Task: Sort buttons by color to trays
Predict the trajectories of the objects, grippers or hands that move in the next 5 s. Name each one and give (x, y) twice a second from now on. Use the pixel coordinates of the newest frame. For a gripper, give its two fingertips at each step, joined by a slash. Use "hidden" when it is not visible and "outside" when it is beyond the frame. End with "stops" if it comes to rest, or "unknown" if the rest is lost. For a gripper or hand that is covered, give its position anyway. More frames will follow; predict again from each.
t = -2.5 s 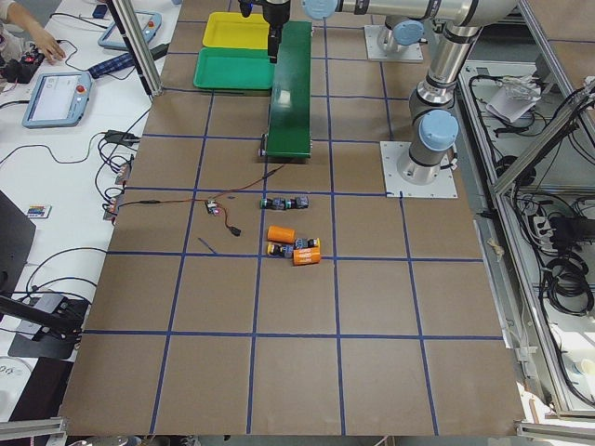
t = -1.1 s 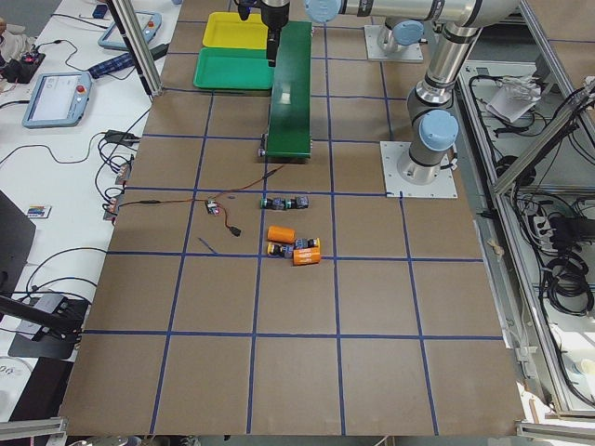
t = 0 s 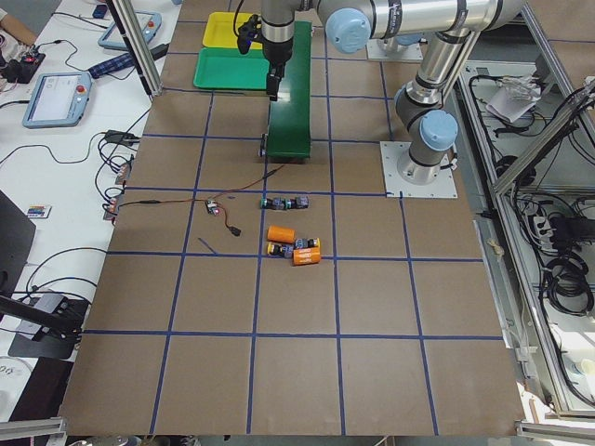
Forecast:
green push button: (272, 203) (272, 203) (272, 203) (272, 203) (272, 203) (272, 185) (271, 165) (272, 147) (278, 134) (284, 121) (287, 114)
robot's left gripper: (274, 99)/(280, 77) (280, 151)/(282, 127) (280, 192)/(282, 170) (276, 210)/(278, 188) (275, 213)/(278, 194) (278, 206)/(279, 199) (275, 182)/(278, 175) (273, 146)/(280, 142) (282, 121)/(290, 120) (281, 118)/(296, 116) (267, 133)/(291, 127)

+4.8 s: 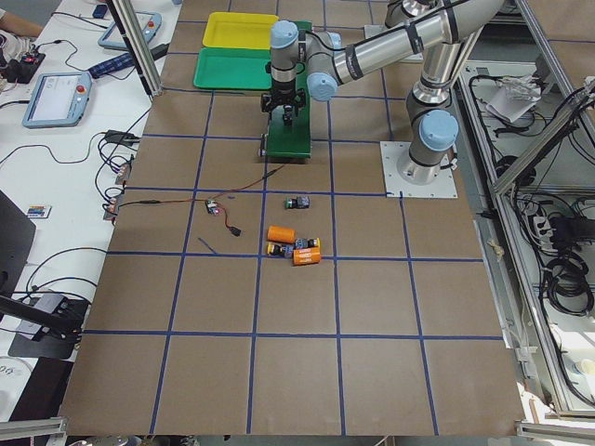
green push button: (287, 114) hidden hidden (288, 104) (288, 102) hidden hidden hidden hidden hidden (289, 86)
green push button: (297, 203) (297, 203) (297, 203) (296, 203) (296, 203) (291, 181) (285, 147) (285, 127) (285, 119) (285, 115) (285, 113)
robot's left gripper: (271, 120)/(295, 116) (270, 163)/(292, 152) (286, 204)/(294, 182) (302, 210)/(300, 187) (303, 209)/(301, 192) (294, 200)/(294, 189) (282, 155)/(289, 146) (284, 128)/(294, 124) (278, 118)/(293, 115) (268, 98)/(292, 91) (279, 92)/(298, 78)
robot's right gripper: outside outside outside outside outside (294, 1)/outside (293, 5)/(313, 1) (297, 12)/(317, 7) (297, 20)/(317, 15) (297, 26)/(317, 20) (299, 29)/(319, 24)

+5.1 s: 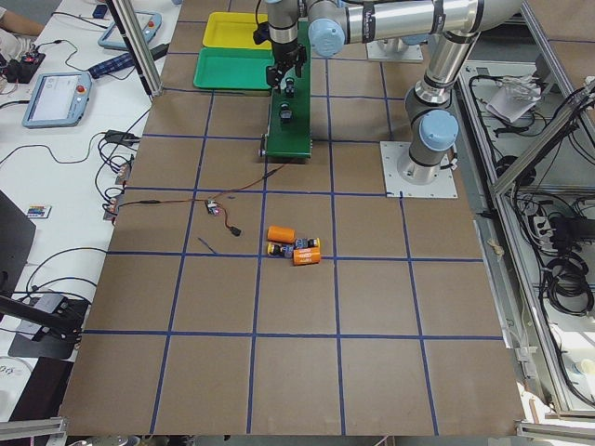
green push button: (289, 86) hidden hidden hidden hidden (290, 74) (290, 72) (290, 69) (290, 67) stops
green push button: (285, 112) hidden hidden hidden hidden (286, 98) (286, 96) (286, 93) (287, 91) stops
plain orange cylinder: (281, 234) (281, 234) (281, 234) (281, 234) (281, 234) (281, 233) (282, 231) (281, 224) (280, 215) (280, 207) (282, 183)
robot's left gripper: (279, 93)/(297, 78) (281, 126)/(288, 104) (286, 184)/(289, 161) (279, 227)/(283, 203) (280, 240)/(286, 216) (283, 244)/(288, 221) (285, 242)/(289, 223) (284, 235)/(287, 222) (283, 225)/(286, 213) (283, 222)/(287, 210) (278, 188)/(285, 177)
robot's right gripper: (299, 30)/(320, 24) (297, 36)/(318, 31) (293, 45)/(314, 40) (291, 45)/(312, 41) (289, 43)/(310, 40) (288, 47)/(309, 44) (285, 46)/(305, 44) (285, 52)/(306, 50) (285, 57)/(306, 55) (286, 63)/(306, 60) (287, 65)/(307, 62)

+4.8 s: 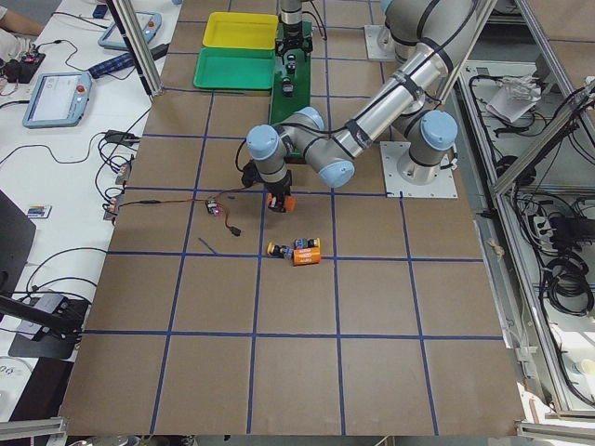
green push button: (291, 63) hidden hidden hidden (261, 42) (252, 52) (243, 62) stops
green push button: (287, 86) hidden hidden hidden hidden hidden (287, 71) (287, 69) (288, 67) stops
plain orange cylinder: (281, 202) (284, 157) (287, 116) (288, 110) (290, 104) (290, 101) (289, 98) (289, 95) (289, 92) stops
yellow push button: (280, 250) (280, 250) (280, 250) (280, 250) (280, 250) (280, 250) (280, 250) (280, 250) (279, 250) (278, 249) (277, 231)
robot's left gripper: (283, 210)/(288, 197) (278, 158)/(287, 150) (280, 120)/(293, 118) (279, 105)/(301, 105) (268, 113)/(292, 112) (266, 167)/(287, 157) (278, 220)/(291, 200) (272, 250)/(281, 226) (276, 261)/(283, 238) (279, 257)/(282, 249) (274, 242)/(278, 234)
robot's right gripper: (286, 65)/(307, 62) (288, 66)/(304, 64) (288, 62)/(295, 61) (270, 48)/(277, 47) (259, 53)/(265, 51) (254, 60)/(261, 58) (250, 54)/(266, 48) (259, 36)/(278, 32) (269, 29)/(290, 27) (274, 38)/(295, 35) (281, 48)/(301, 44)

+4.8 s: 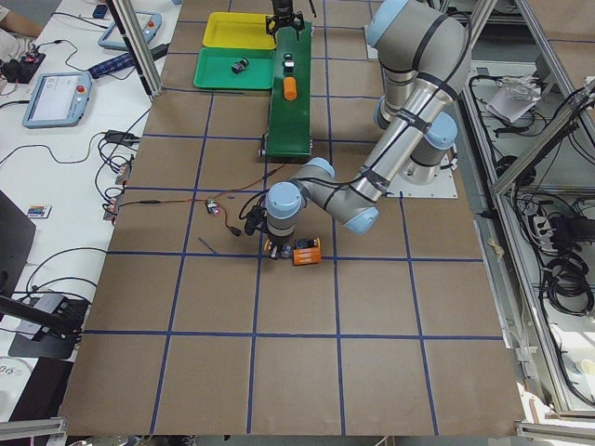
green push button: (288, 63) (288, 60) (288, 57) hidden hidden hidden hidden (262, 43) (260, 47) (258, 55) (257, 63)
plain orange cylinder: (290, 88) hidden hidden hidden hidden hidden hidden (291, 68) (291, 66) (291, 64) (291, 62)
yellow push button: (278, 249) (276, 206) (275, 164) (277, 134) (282, 116) (285, 107) (285, 103) (285, 100) (285, 97) (285, 94) (286, 91)
robot's left gripper: (277, 253)/(280, 245) (272, 217)/(278, 210) (270, 167)/(278, 163) (274, 125)/(282, 123) (282, 106)/(296, 105) (272, 109)/(295, 107) (265, 158)/(286, 147) (287, 216)/(302, 196) (303, 248)/(307, 223) (304, 264)/(307, 238) (304, 268)/(306, 244)
robot's right gripper: (278, 44)/(299, 41) (282, 53)/(303, 48) (283, 57)/(303, 52) (287, 60)/(306, 55) (292, 62)/(307, 58) (290, 59)/(299, 56) (281, 53)/(290, 51) (263, 52)/(272, 50) (257, 58)/(266, 55) (257, 64)/(266, 61) (251, 58)/(269, 52)

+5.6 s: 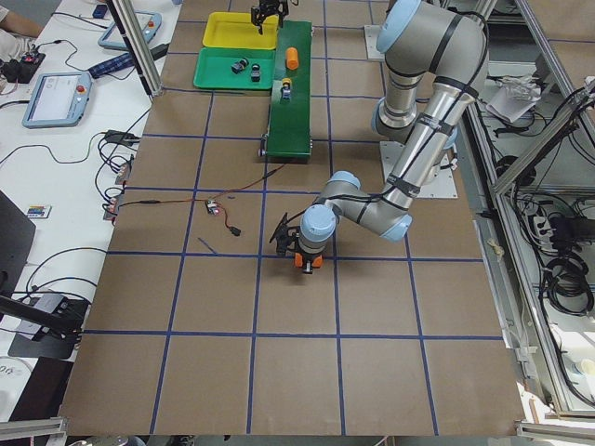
plain orange cylinder: (292, 59) (292, 56) (292, 54) (292, 51) (292, 49) (293, 46) (293, 43) (293, 42) hidden hidden hidden
orange cylinder with white print: (308, 260) (301, 241) (294, 223) (289, 202) (287, 177) (285, 151) (284, 130) (283, 118) (283, 111) (283, 103) (284, 99)
robot's left gripper: (306, 266)/(307, 251) (303, 267)/(305, 252) (294, 246)/(298, 231) (282, 204)/(287, 190) (281, 173)/(285, 161) (284, 152)/(283, 140) (286, 138)/(281, 127) (289, 120)/(279, 112) (299, 103)/(287, 99) (304, 104)/(286, 97) (297, 124)/(279, 112)
robot's right gripper: (264, 35)/(282, 29) (270, 25)/(290, 19) (273, 26)/(293, 20) (273, 27)/(294, 22) (275, 32)/(296, 26) (279, 36)/(299, 30) (284, 41)/(304, 35) (283, 47)/(303, 42) (283, 51)/(303, 48) (284, 57)/(304, 54) (282, 61)/(302, 59)

